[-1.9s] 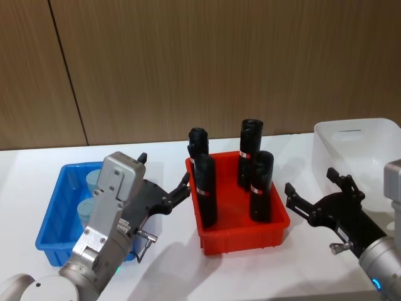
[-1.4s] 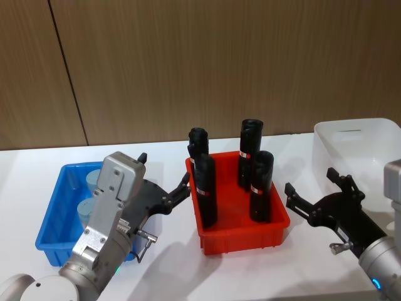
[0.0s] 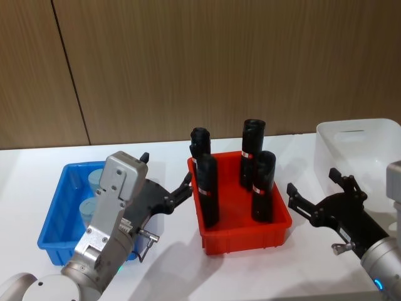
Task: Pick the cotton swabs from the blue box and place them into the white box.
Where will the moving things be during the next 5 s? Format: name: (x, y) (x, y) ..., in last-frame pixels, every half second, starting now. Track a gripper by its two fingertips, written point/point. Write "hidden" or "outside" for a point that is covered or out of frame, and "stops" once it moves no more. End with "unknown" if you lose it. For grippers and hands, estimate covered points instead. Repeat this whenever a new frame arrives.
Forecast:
robot's left gripper: (144, 160)/(185, 179) (140, 158)/(180, 175) (109, 168)/(149, 178) (77, 187)/(116, 190) (62, 201)/(100, 202) (61, 209)/(97, 210) (65, 210)/(100, 211) (68, 203)/(103, 205) (66, 182)/(103, 187) (63, 185)/(100, 189) (69, 194)/(104, 199)

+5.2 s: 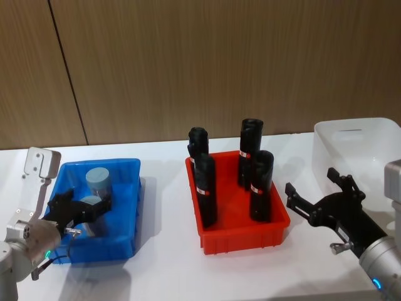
clear cotton swab jar with blue lid: (93, 216) (95, 216) (94, 211) (104, 197) (130, 181) (158, 169) (193, 171) (218, 171) (225, 171) stops
robot's left gripper: (72, 196)/(106, 202) (76, 200)/(108, 207) (81, 203)/(104, 208) (86, 179)/(108, 186) (108, 156)/(130, 165) (147, 149)/(167, 159) (184, 150)/(202, 162) (212, 149)/(229, 162) (221, 149)/(238, 163) (224, 149)/(240, 162) (225, 149)/(241, 162)
robot's right gripper: (288, 185)/(328, 171) (288, 185)/(328, 171) (288, 185)/(328, 171) (288, 185)/(328, 171) (288, 185)/(328, 171) (288, 185)/(328, 171) (288, 185)/(328, 171) (288, 185)/(328, 171) (286, 186)/(326, 171) (270, 194)/(306, 175) (249, 200)/(280, 181)

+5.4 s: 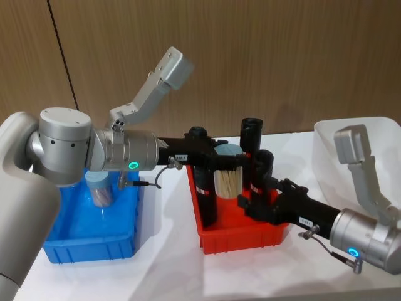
clear cotton swab jar with blue lid: (228, 171) (231, 171) (231, 171) (227, 171) (222, 171) (219, 170) (220, 170) (224, 173) (230, 177) (243, 172) (258, 165)
robot's right gripper: (239, 197)/(267, 179) (231, 191)/(259, 174) (221, 187)/(248, 169) (213, 186)/(237, 168) (210, 182)/(227, 168) (207, 180)/(225, 166) (208, 179)/(226, 166) (211, 185)/(229, 171) (218, 189)/(237, 175) (228, 185)/(247, 172) (245, 174)/(265, 164)

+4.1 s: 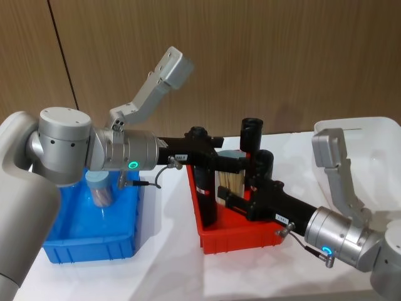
clear cotton swab jar with blue lid: (231, 178) (246, 171) (261, 163) (290, 154) (329, 142) (344, 162) (359, 181) (371, 195) (380, 201) stops
robot's left gripper: (221, 145)/(245, 166) (221, 145)/(245, 166) (221, 145)/(245, 166) (221, 145)/(245, 166) (221, 145)/(245, 166) (221, 145)/(245, 166) (221, 145)/(245, 166) (221, 145)/(245, 166) (221, 145)/(245, 166) (218, 147)/(243, 168) (205, 151)/(232, 174)
robot's right gripper: (220, 189)/(239, 175) (230, 183)/(250, 171) (248, 172)/(269, 163) (276, 162)/(298, 155) (311, 148)/(334, 143) (344, 140)/(368, 137) (359, 146)/(383, 143) (359, 149)/(394, 146) (361, 149)/(396, 145) (356, 150)/(392, 146) (331, 162)/(368, 155)

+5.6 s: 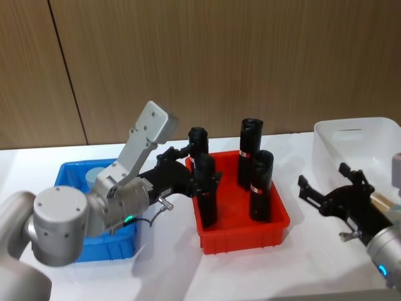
robot's left gripper: (187, 154)/(218, 178) (171, 156)/(206, 178) (154, 158)/(193, 179) (144, 160)/(185, 179) stops
robot's right gripper: (303, 177)/(341, 165) (288, 185)/(328, 171) (288, 185)/(329, 171) (288, 185)/(328, 171) (288, 185)/(328, 171) (288, 185)/(328, 171) (288, 185)/(328, 171) (288, 185)/(328, 171) (290, 182)/(328, 166) (289, 177)/(322, 161) (283, 175)/(310, 160)

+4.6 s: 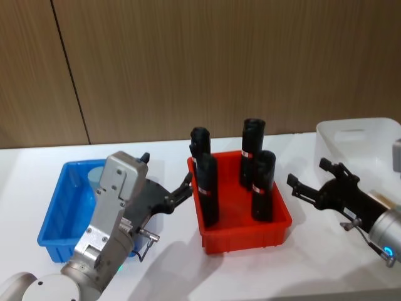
black garbage bag roll: (261, 186) (261, 186) (261, 185) (260, 184) (259, 183) (260, 185) (259, 185) (259, 185) (260, 183) (262, 180) (263, 177)
robot's right gripper: (288, 177)/(320, 161) (280, 174)/(307, 159) (269, 169)/(293, 155) (263, 165)/(286, 152) (258, 164)/(280, 150) (247, 167)/(265, 150) (237, 176)/(253, 156) (238, 172)/(258, 152) (250, 158)/(270, 143) (255, 152)/(267, 142) (257, 143)/(267, 135)

